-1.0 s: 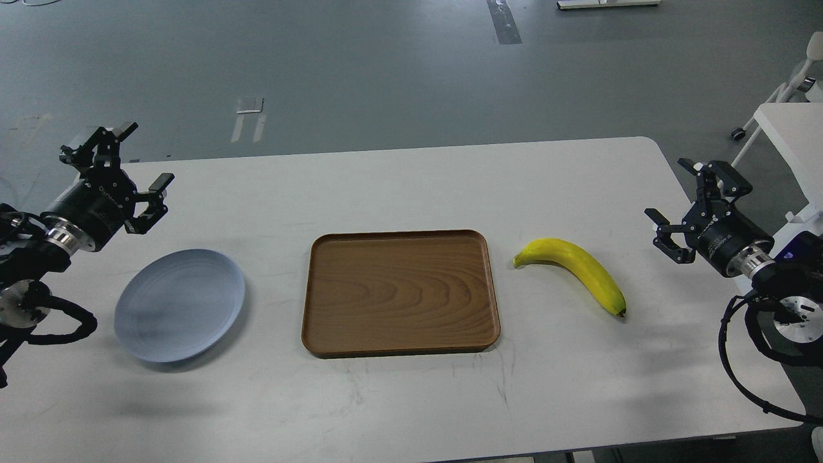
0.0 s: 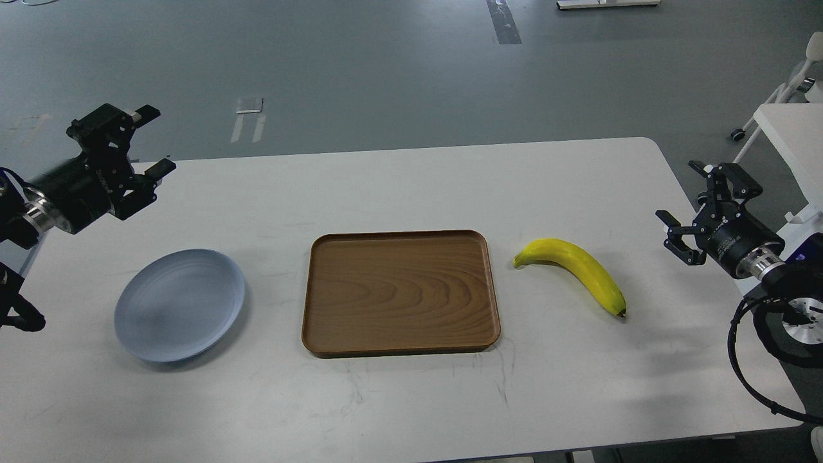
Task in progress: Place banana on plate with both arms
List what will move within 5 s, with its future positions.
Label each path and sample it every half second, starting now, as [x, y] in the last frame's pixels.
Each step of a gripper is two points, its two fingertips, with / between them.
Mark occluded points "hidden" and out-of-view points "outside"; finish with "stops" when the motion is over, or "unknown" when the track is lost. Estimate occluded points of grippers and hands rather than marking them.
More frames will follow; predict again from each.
light blue plate: [180, 306] [180, 306] [180, 306] [180, 306] [181, 303] [215, 291] [318, 272] [409, 262] [423, 279] [428, 289] [428, 291]
robot's left gripper: [146, 105]/[166, 155] [192, 207]/[157, 210] [142, 280]/[97, 277] [144, 295]/[111, 298] [133, 298]/[133, 298] [134, 267]/[134, 267] [253, 203]/[253, 203] [375, 222]/[375, 222] [394, 245]/[394, 245] [408, 252]/[373, 241] [347, 138]/[329, 171]
robot's right gripper: [698, 162]/[665, 207] [702, 161]/[669, 206] [705, 162]/[672, 207] [706, 162]/[673, 207] [706, 162]/[673, 207] [706, 162]/[672, 207] [713, 163]/[680, 208] stops

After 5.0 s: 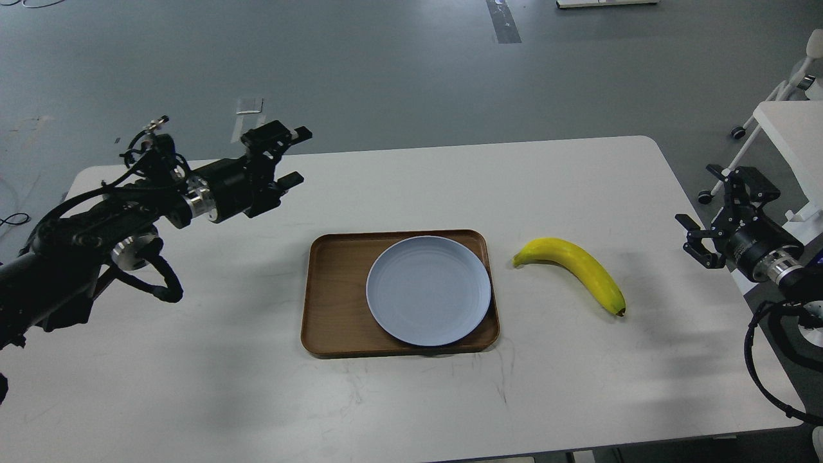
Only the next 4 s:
yellow banana: [577, 268] [577, 268] [577, 268] [577, 268] [577, 268] [562, 235] [456, 239] [433, 265] [432, 278]
robot's left gripper: [327, 134]/[315, 172] [162, 135]/[193, 179] [169, 133]/[200, 177] [173, 130]/[204, 175] [170, 125]/[202, 171] [169, 121]/[202, 167] stops
robot's right gripper: [717, 166]/[685, 211] [679, 176]/[669, 222] [584, 222]/[616, 235] [566, 250]/[603, 239] [568, 268]/[578, 263] [565, 235]/[569, 233] [460, 220]/[464, 217] [430, 271]/[441, 258] [426, 270]/[455, 242]

